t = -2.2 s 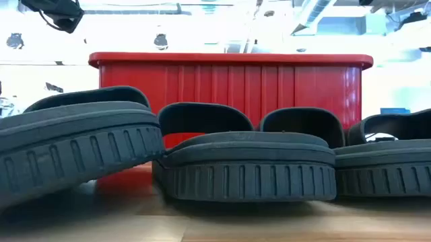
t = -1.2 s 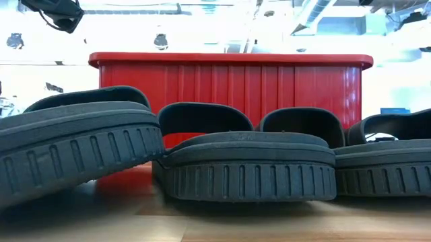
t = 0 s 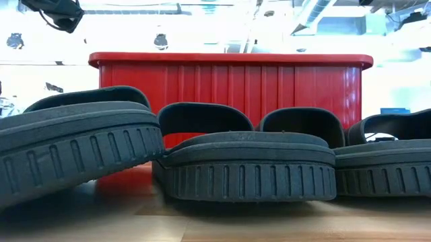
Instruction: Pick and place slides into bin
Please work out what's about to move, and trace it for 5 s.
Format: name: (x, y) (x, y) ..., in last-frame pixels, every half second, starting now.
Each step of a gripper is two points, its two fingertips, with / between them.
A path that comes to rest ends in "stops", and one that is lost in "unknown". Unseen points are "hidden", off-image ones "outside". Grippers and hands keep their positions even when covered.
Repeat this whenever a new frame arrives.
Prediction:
robot's left gripper: (85, 17)/(85, 17) outside (121, 7)/(121, 7) (122, 16)/(122, 16) (117, 9)/(117, 9) outside outside outside outside outside outside

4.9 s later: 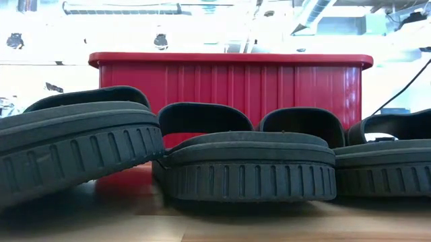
teal slide sandal: hidden hidden hidden hidden hidden (135, 4) (157, 15) (163, 50) (167, 77) hidden hidden
robot's left gripper: outside outside outside outside outside outside (159, 6)/(159, 6) (169, 41)/(169, 41) (174, 73)/(174, 73) (172, 93)/(172, 93) (166, 103)/(166, 103)

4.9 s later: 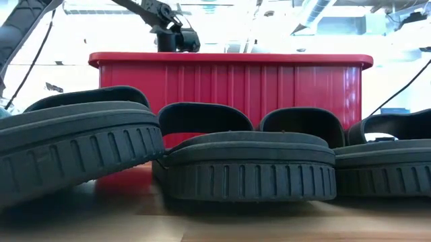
robot's left gripper: (167, 101)/(167, 101) (170, 103)/(170, 103) (168, 105)/(168, 105) (168, 105)/(168, 105) (166, 114)/(166, 114) (167, 117)/(167, 117) (167, 117)/(167, 117) (167, 117)/(166, 118) (167, 118)/(165, 119) (165, 118)/(163, 119) (183, 88)/(182, 88)

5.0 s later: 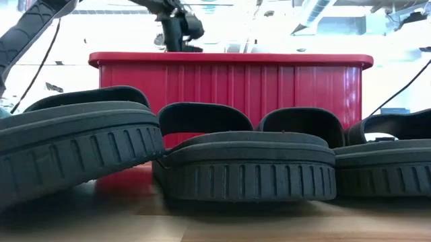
robot's left gripper: (183, 88)/(182, 88) (204, 51)/(206, 50) (212, 17)/(214, 14) outside outside outside outside outside outside outside outside

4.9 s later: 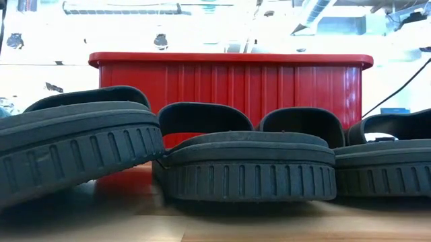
teal slide sandal: (2, 121) (2, 121) (2, 121) (2, 121) (2, 120) (3, 120) (3, 120) (3, 118) (4, 110) (9, 74) (100, 7)

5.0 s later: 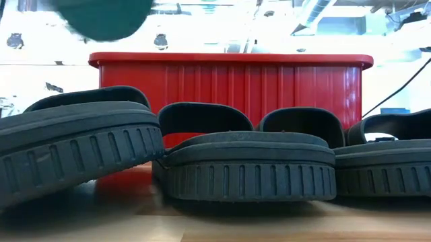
teal slide sandal: (100, 7) (185, 0) (188, 20) (192, 42) hidden hidden hidden hidden hidden hidden hidden
robot's left gripper: outside outside (190, 8)/(190, 8) (198, 44)/(198, 44) (200, 83)/(200, 83) (201, 100)/(201, 100) (199, 124)/(199, 124) (201, 123)/(201, 123) (198, 126)/(198, 126) stops

